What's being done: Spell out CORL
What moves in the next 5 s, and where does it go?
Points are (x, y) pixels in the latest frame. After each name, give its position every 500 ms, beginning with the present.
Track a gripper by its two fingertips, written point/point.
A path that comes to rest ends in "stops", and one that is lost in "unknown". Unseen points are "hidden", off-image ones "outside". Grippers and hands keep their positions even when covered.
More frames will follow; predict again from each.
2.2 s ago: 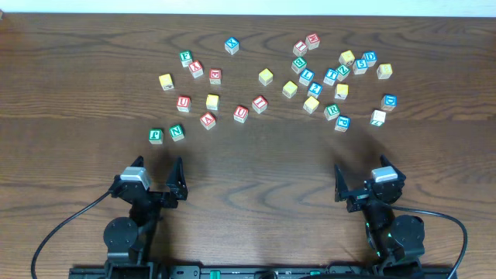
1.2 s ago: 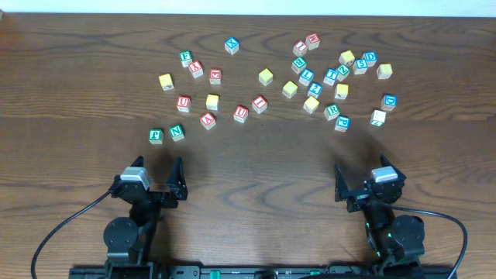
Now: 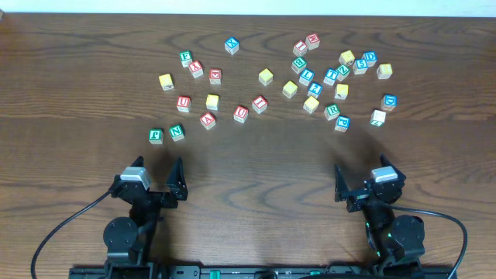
robot's left gripper: (143, 158)/(179, 159) (136, 138)/(175, 138) (144, 114)/(182, 109) (151, 107)/(188, 104) (174, 76)/(212, 80) (185, 85)/(220, 91) (192, 86)/(226, 93) (193, 95)/(226, 101) (194, 95)/(226, 101) (196, 95)/(227, 101) (197, 101)/(228, 107)

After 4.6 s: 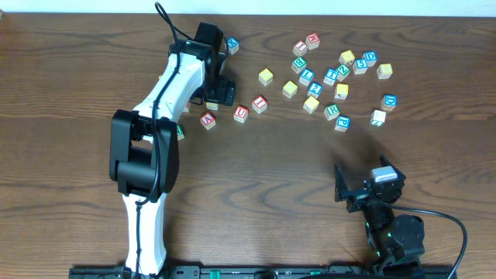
yellow letter C block: (212, 102) (212, 102) (212, 102) hidden hidden hidden (197, 150) hidden hidden hidden hidden
robot's left gripper: (196, 95)/(227, 101) (198, 103)/(228, 109) (207, 103)/(219, 106) (209, 104)/(217, 105) (209, 104)/(217, 105) (201, 82)/(210, 84) (204, 100)/(215, 104) (210, 156)/(221, 157) (217, 171)/(226, 171) (225, 165)/(234, 165) (227, 163)/(236, 164)

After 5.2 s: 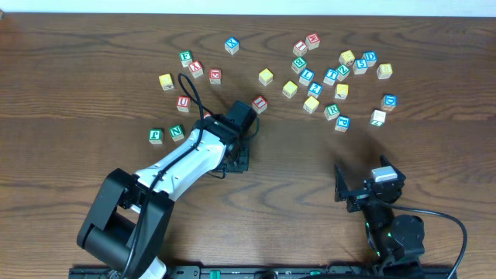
robot's left gripper: (227, 165)/(236, 166) (229, 161)/(238, 162) (231, 159)/(240, 160) (230, 162)/(239, 162) (229, 161)/(238, 162) (229, 161)/(238, 162) (228, 161)/(237, 162) (225, 162)/(238, 163) (225, 162)/(240, 164) (227, 160)/(243, 162) (229, 143)/(248, 147)

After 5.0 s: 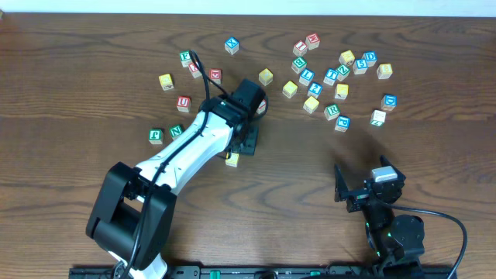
robot's left gripper: (229, 143)/(248, 147) (229, 116)/(259, 123) (220, 102)/(254, 110) (214, 88)/(249, 98) (225, 77)/(257, 90) (234, 72)/(259, 94) (244, 62)/(267, 87) (256, 62)/(277, 87) (260, 61)/(279, 84) (257, 63)/(274, 83) (259, 65)/(275, 83)

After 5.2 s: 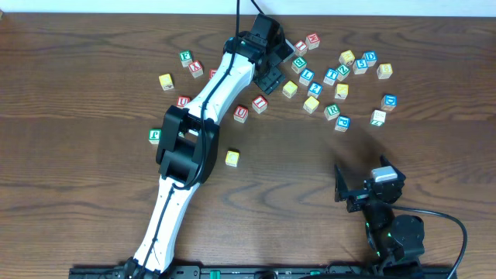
robot's left gripper: (259, 65)/(275, 83) (260, 71)/(276, 88) (263, 71)/(275, 84) (265, 73)/(272, 82) (266, 74)/(271, 80) (266, 70)/(272, 75) (256, 50)/(265, 55) (230, 73)/(241, 76) (238, 133)/(248, 136) (255, 167)/(265, 170) (259, 164)/(268, 166)

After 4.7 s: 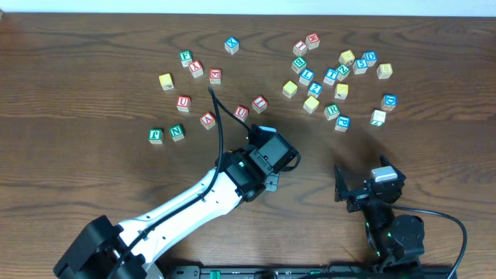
robot's left gripper: (256, 166)/(265, 169) (260, 166)/(269, 168) (255, 161)/(264, 163) (250, 162)/(259, 164) (247, 162)/(256, 163) (245, 159)/(253, 160) (245, 158)/(254, 159) (243, 158)/(252, 159) stops

